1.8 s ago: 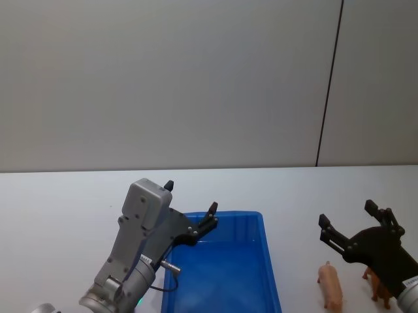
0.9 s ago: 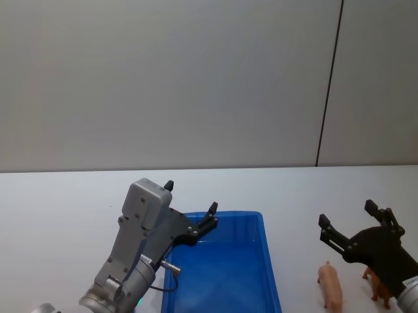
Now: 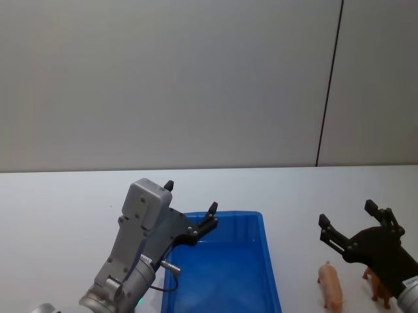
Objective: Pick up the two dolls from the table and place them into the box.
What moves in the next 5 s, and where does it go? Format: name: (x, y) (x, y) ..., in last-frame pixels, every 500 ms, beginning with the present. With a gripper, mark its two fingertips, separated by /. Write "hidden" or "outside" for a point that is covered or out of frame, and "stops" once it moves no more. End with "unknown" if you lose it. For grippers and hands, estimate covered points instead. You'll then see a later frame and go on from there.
brown toy lion: (381, 284) (381, 284) (381, 284) (381, 284) (382, 282) (382, 281) (383, 277) (386, 271) (347, 256) (308, 241) (269, 226)
robot's right gripper: (322, 218)/(365, 204) (327, 219)/(371, 206) (346, 229)/(391, 219) (355, 244)/(399, 234) (361, 262)/(404, 254) (360, 272)/(396, 265) (370, 280)/(388, 277) (373, 270)/(391, 267) (353, 243)/(372, 239) (311, 229)/(328, 222) (260, 231)/(275, 221)

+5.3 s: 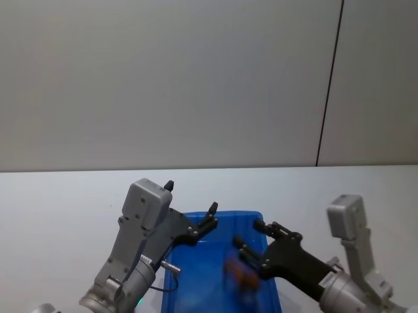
brown toy lion: (242, 275) (224, 303) stops
pink toy pig: hidden hidden (330, 288) (330, 288) (330, 288) (330, 288) (329, 288) (327, 288) (313, 268) (296, 244) (264, 227)
robot's right gripper: (235, 237)/(252, 224) (225, 245)/(257, 222) (254, 243)/(291, 222) (298, 250)/(340, 235) (322, 274)/(366, 263) (316, 289)/(357, 278) (309, 293)/(345, 283) (316, 298)/(335, 294) (317, 280)/(332, 276) (295, 254)/(310, 248) (256, 239)/(269, 231)

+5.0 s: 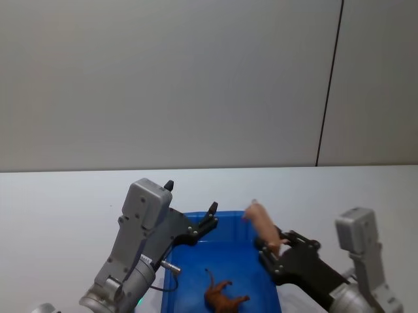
brown toy lion: (224, 303) (212, 302) stops
pink toy pig: (264, 227) (240, 267) stops
robot's left gripper: (170, 183)/(211, 204) (170, 183)/(211, 204) (170, 183)/(211, 204) (170, 183)/(211, 204) (170, 183)/(211, 204) (159, 188)/(201, 208) (127, 207)/(170, 223) (102, 235)/(145, 249) (99, 259)/(141, 273) (100, 282)/(138, 294) (100, 295)/(121, 301)
robot's right gripper: (256, 239)/(269, 231) (225, 243)/(252, 223) (239, 237)/(273, 216) (279, 232)/(319, 217) (311, 234)/(354, 223) (321, 235)/(365, 225) (324, 235)/(369, 225) stops

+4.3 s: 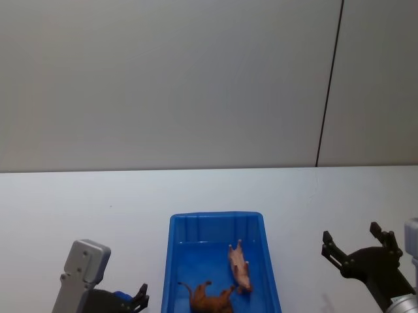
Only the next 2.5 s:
round blue toy: (120, 305) (115, 304) (111, 304) (116, 293) (135, 266) (151, 245)
robot's left gripper: (100, 273)/(141, 287) (101, 291)/(129, 300) (98, 296)/(117, 300) (105, 282)/(116, 284) (122, 252)/(130, 255) (153, 233)/(159, 235)

